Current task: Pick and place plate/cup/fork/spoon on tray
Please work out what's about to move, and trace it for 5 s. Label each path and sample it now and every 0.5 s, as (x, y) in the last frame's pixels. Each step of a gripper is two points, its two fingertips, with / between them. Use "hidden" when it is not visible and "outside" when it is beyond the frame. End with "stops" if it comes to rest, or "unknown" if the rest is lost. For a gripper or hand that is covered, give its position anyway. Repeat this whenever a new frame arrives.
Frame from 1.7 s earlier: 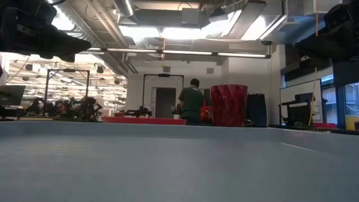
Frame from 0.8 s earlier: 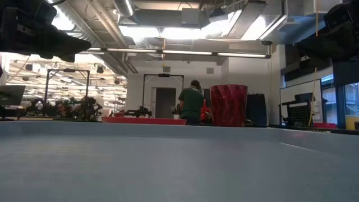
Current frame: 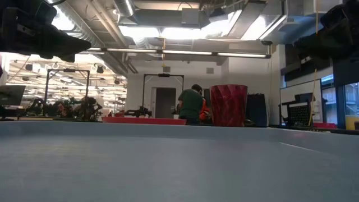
left gripper: (91, 44)/(90, 46) (94, 46)/(93, 48) (95, 41)/(94, 42) (93, 23)/(92, 25) (98, 24)/(97, 27) (113, 55)/(113, 56) (121, 81)/(123, 80) (119, 97)/(121, 96) (112, 103)/(116, 102) (108, 104)/(114, 104) (109, 106)/(114, 105)
right gripper: (293, 43)/(294, 45) (295, 16)/(296, 18) (297, 1)/(298, 3) (296, 5)/(297, 7) (292, 11)/(293, 14) (286, 18)/(287, 21) (284, 22)/(285, 25) (283, 30)/(284, 32) (283, 36)/(283, 38) stops

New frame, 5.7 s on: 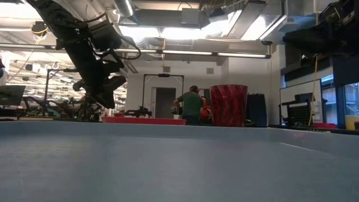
red plate: (144, 122) (144, 122) (144, 122) (144, 122) (144, 122) (144, 122) (144, 122) (144, 119) (141, 113) (136, 91) (139, 55)
left gripper: (109, 108)/(114, 108) (107, 108)/(114, 108) (105, 108)/(113, 108) (100, 111)/(109, 111) (96, 116)/(107, 116) (99, 126)/(109, 124) (100, 125)/(107, 123) (106, 118)/(110, 116) (109, 106)/(112, 104) (105, 83)/(110, 82) (103, 56)/(108, 53)

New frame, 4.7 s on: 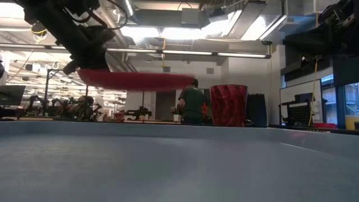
red plate: (136, 81) (141, 38) (111, 79) (127, 73) (127, 87) (129, 143) (134, 144) stops
left gripper: (104, 76)/(109, 75) (102, 42)/(107, 39) (93, 62)/(97, 58) (103, 62)/(107, 58) (119, 77)/(123, 74) (131, 110)/(136, 105) (126, 102)/(142, 93) (113, 78)/(155, 61) (146, 52)/(187, 30) (203, 53)/(216, 46) (225, 54)/(230, 52)

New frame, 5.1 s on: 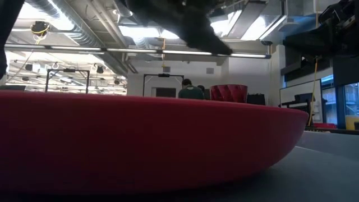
red translucent faceted cup: (229, 107) (229, 107) (229, 107) (229, 107) (229, 107) (226, 106) (211, 105) (195, 105) (188, 104) (182, 104) (176, 104)
left gripper: (227, 54)/(232, 52) (224, 73)/(227, 71) (203, 72)/(205, 71) (171, 62)/(174, 61) (142, 76)/(145, 75) (115, 81)/(119, 80) (106, 78)/(109, 77) (96, 75)/(99, 74) (95, 73)/(98, 72) (96, 72)/(99, 71) (103, 67)/(106, 66)
right gripper: (283, 42)/(283, 44) (283, 43)/(283, 45) (279, 63)/(280, 66) (270, 82)/(271, 85) (262, 97)/(263, 100) (251, 109)/(254, 112) (232, 109)/(234, 112) (213, 109)/(215, 112) (205, 105)/(207, 107) (200, 100)/(201, 102) (193, 92)/(194, 94)

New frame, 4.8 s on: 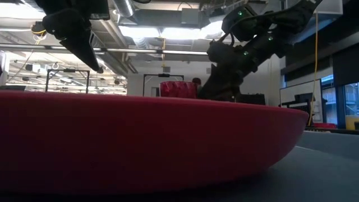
red translucent faceted cup: (178, 104) (175, 104) (175, 104) (175, 104) (175, 104) (174, 104) (174, 104) (172, 100) (148, 80) (107, 67) (77, 77)
left gripper: (96, 72)/(99, 70) (119, 55)/(121, 53) (150, 42)/(153, 40) (171, 50)/(174, 47) (175, 62)/(178, 60) (173, 74)/(176, 72) (169, 86)/(173, 83) (168, 89)/(171, 86) (146, 67)/(149, 64) (104, 44)/(107, 42) (71, 49)/(75, 47)
right gripper: (196, 97)/(198, 99) (206, 82)/(208, 84) (245, 76)/(247, 79) (268, 84)/(271, 87) stops

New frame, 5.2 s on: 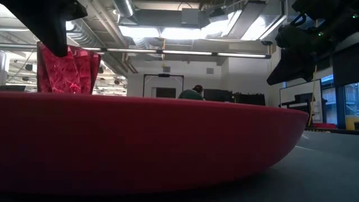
red translucent faceted cup: (68, 85) (59, 80) (52, 84) (51, 88) (54, 90) (57, 91) (60, 92) (62, 93) (64, 94) stops
left gripper: (61, 57)/(66, 54) (53, 49)/(58, 47) (49, 52)/(54, 50) (50, 55)/(55, 53) (54, 55)/(60, 53) (57, 56)/(64, 54) (61, 57)/(68, 55) outside outside outside outside

